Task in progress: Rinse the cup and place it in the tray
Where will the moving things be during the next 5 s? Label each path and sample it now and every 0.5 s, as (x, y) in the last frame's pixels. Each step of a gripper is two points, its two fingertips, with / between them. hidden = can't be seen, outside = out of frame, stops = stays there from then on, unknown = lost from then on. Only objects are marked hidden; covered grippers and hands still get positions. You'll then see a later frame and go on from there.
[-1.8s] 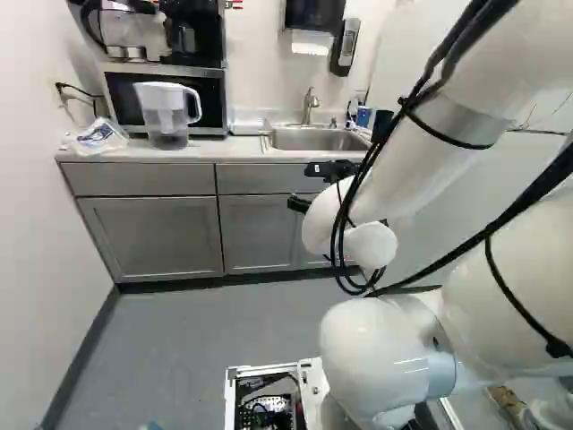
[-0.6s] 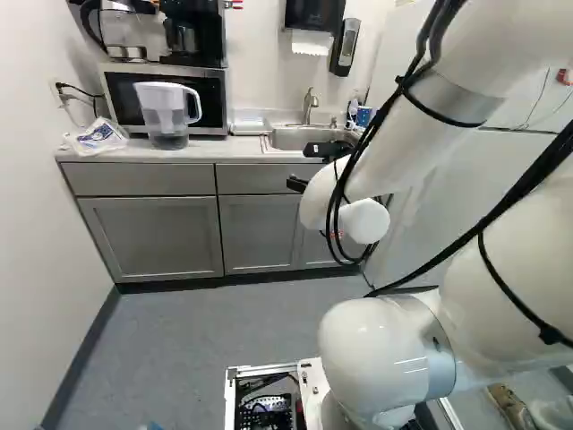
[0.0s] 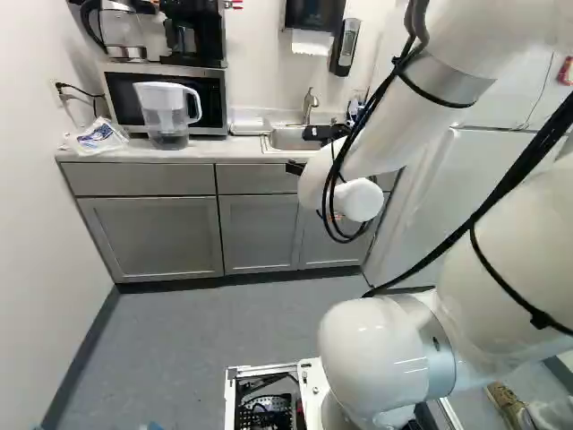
black robot gripper: (288, 167)/(330, 171) (287, 158)/(329, 161) (287, 150)/(329, 153) (287, 142)/(328, 145) (286, 134)/(328, 138) (286, 126)/(328, 130) (286, 117)/(328, 121) (287, 107)/(328, 111) (287, 97)/(328, 101) (287, 87)/(328, 90) (288, 80)/(328, 82)

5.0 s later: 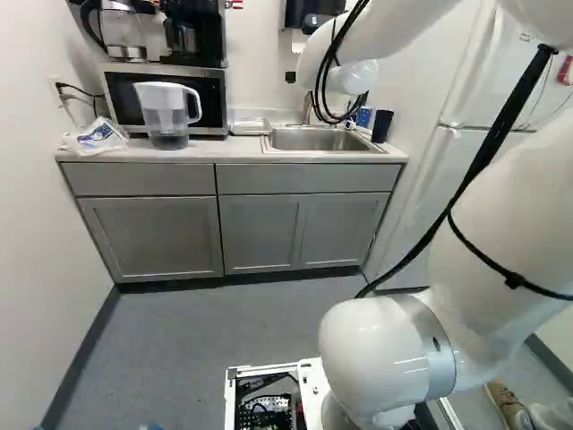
dark plastic cup: (381, 126) (381, 126) (381, 126) (381, 126) (384, 127) (381, 129) (367, 129) (355, 130) (355, 134) (355, 138) (355, 140)
metal faucet handle: (310, 92) (310, 92) (310, 92) (310, 92) (310, 92) (304, 92) (286, 91) (268, 92) (262, 93) (255, 95) (251, 96)
black robot gripper: (288, 80)/(328, 82) (289, 73)/(328, 75) (290, 66)/(328, 69) (290, 59)/(328, 62) stops

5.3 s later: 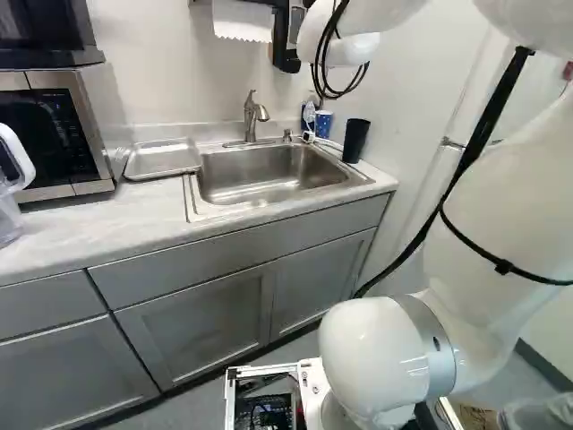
black robot gripper: (289, 60)/(327, 62) (287, 61)/(325, 63) (283, 67)/(320, 67) (278, 74)/(315, 72) (273, 80)/(308, 77) (268, 87)/(301, 82) (262, 94)/(294, 87) (258, 95)/(289, 86) (253, 93)/(285, 84) (249, 91)/(280, 82) (247, 90)/(279, 82)

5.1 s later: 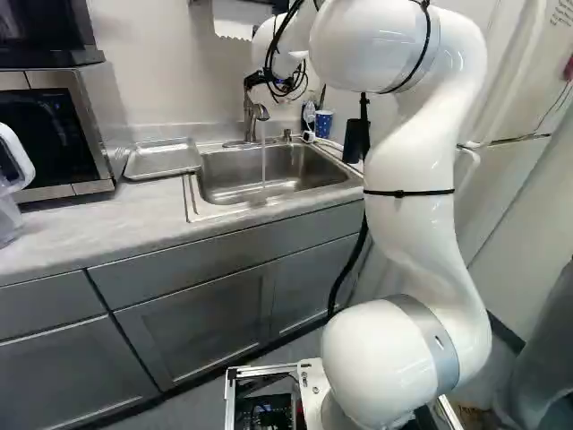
black robot gripper: (247, 90)/(278, 82) (246, 90)/(278, 82) (247, 91)/(278, 83) (248, 96)/(279, 86) (249, 102)/(282, 92) (258, 110)/(291, 98) (263, 113)/(296, 101) (268, 114)/(301, 102) (282, 115)/(313, 104) (295, 112)/(328, 105) (305, 106)/(340, 107)

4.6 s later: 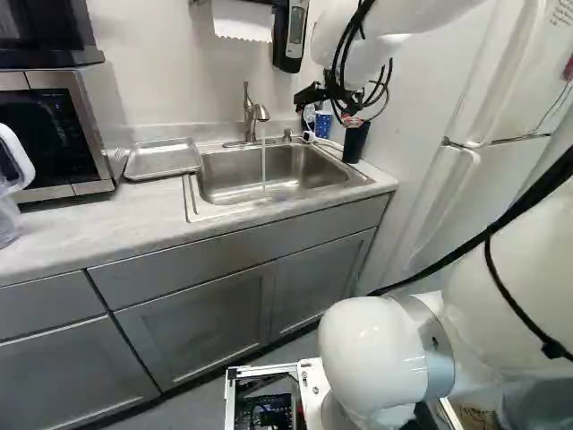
black robot gripper: (298, 111)/(330, 105) (307, 105)/(343, 107) (313, 102)/(350, 114) (321, 104)/(357, 121) (327, 110)/(360, 126) (332, 115)/(364, 131) (336, 120)/(366, 135) (336, 121)/(366, 135) (335, 125)/(370, 134) (335, 127)/(372, 133) (337, 129)/(374, 133)

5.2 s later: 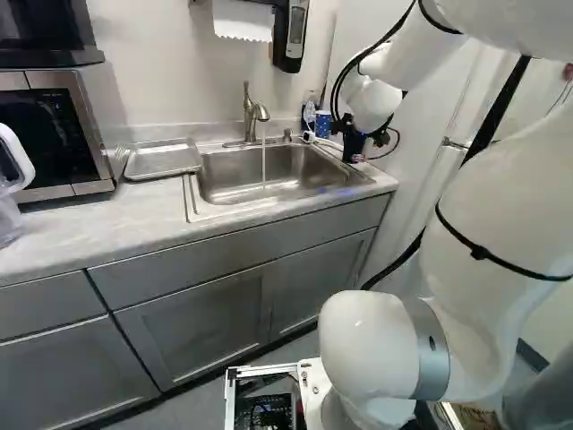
dark plastic cup: (355, 141) (355, 141) (355, 141) (355, 141) (355, 141) (355, 141) (355, 141) (355, 141) (355, 140) (349, 136) (339, 131)
black robot gripper: (338, 130)/(375, 133) (337, 130)/(374, 133) (337, 129)/(373, 133) (337, 130)/(374, 133) (337, 131)/(374, 132) (337, 132)/(374, 132) (338, 132)/(375, 133) (342, 133)/(370, 134) (345, 132)/(367, 134) (339, 127)/(361, 130) (329, 122)/(352, 124)

